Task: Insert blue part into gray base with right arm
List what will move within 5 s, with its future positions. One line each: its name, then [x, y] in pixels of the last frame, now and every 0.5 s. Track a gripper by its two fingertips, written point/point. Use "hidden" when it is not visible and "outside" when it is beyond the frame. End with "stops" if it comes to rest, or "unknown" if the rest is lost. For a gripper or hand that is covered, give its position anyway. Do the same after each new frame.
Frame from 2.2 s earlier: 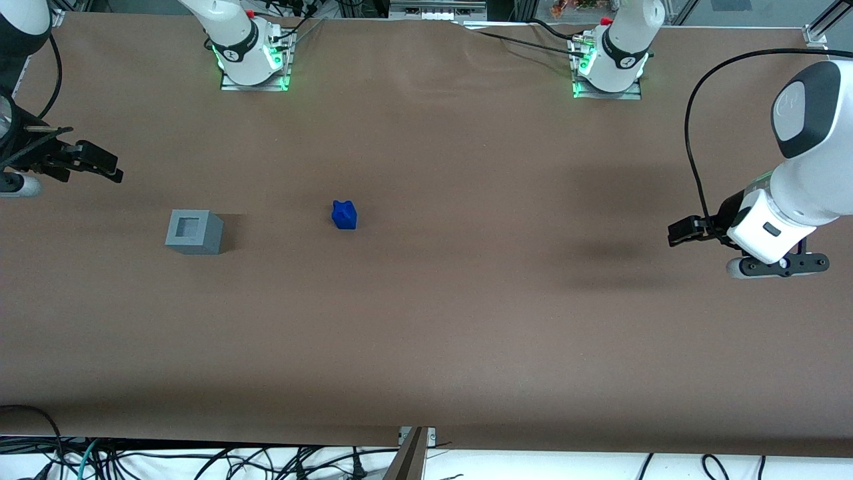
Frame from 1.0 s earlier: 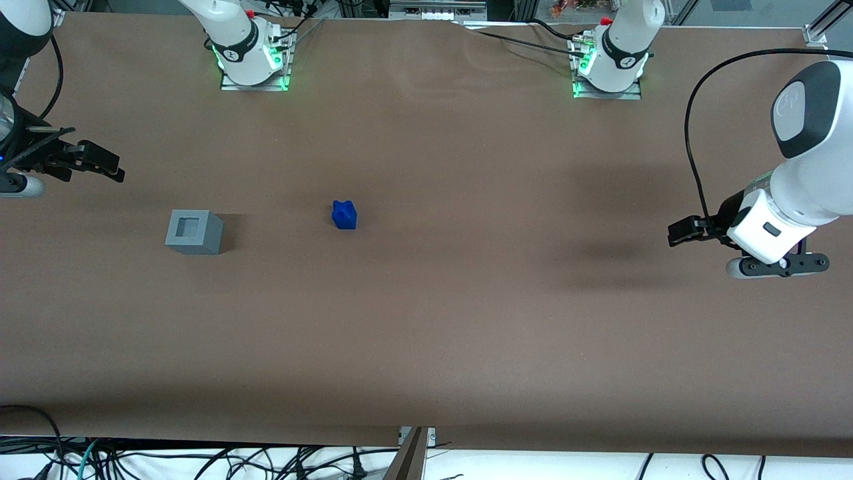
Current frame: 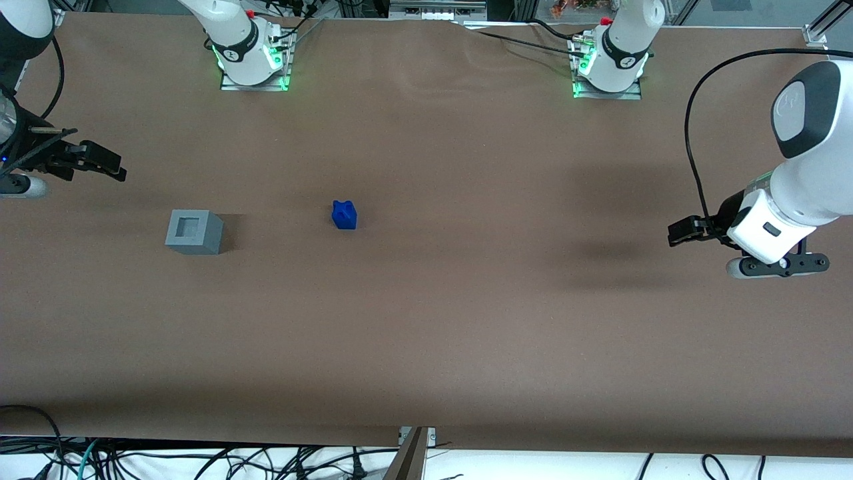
gripper: [75, 176]/[122, 177] [77, 174]/[124, 174] [78, 173]/[125, 173] [81, 173]/[128, 173] [144, 176]/[190, 177] [229, 190]/[272, 190] [290, 206]/[329, 207] [313, 208]/[348, 211] [321, 208]/[355, 210] [326, 210]/[358, 212] [334, 212]/[352, 213]

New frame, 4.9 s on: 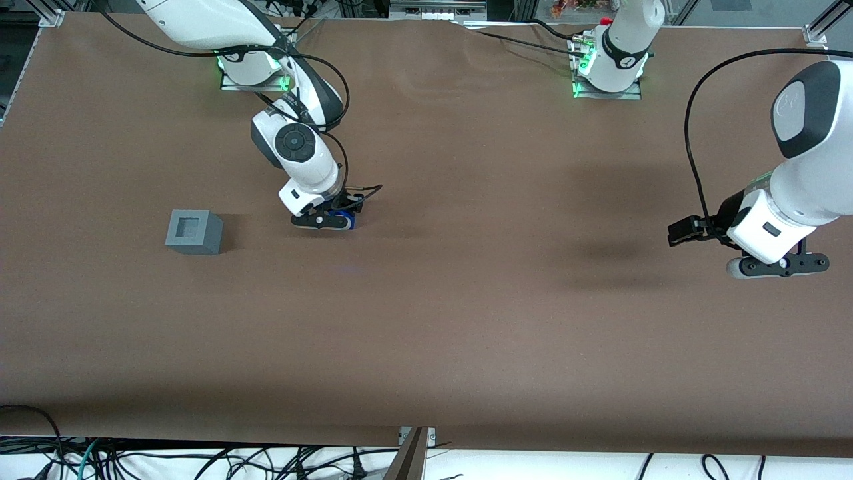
blue part: [344, 215] [334, 215] [261, 217] [182, 221] [163, 227] [172, 229] stops
gripper: [334, 212]/[352, 213] [322, 213]/[341, 214] [255, 211]/[277, 212] [170, 214]/[193, 214] [152, 221]/[173, 222] [163, 224]/[183, 224] stops

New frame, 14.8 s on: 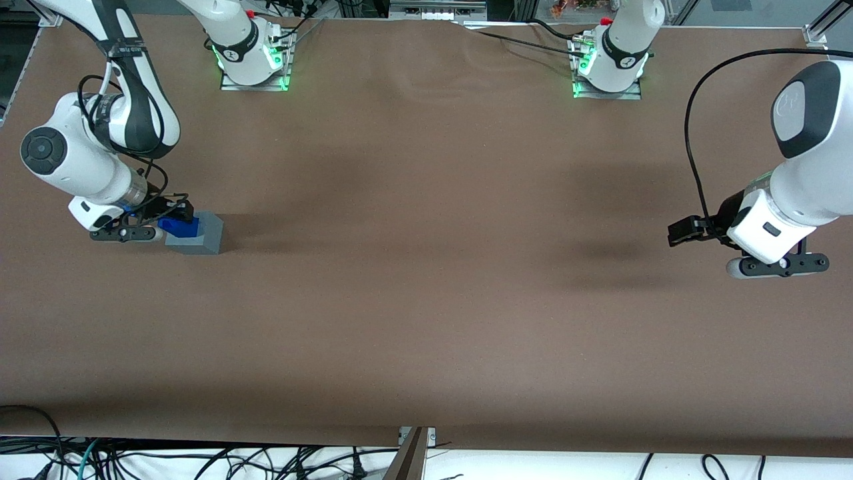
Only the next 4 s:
gripper: [170, 221]/[190, 220] [170, 221]/[190, 220] [170, 221]/[190, 220] [171, 217]/[190, 217] [172, 216]/[191, 216] [157, 212]/[193, 212] [108, 193]/[151, 192] [68, 181]/[116, 179] [55, 167]/[105, 167]

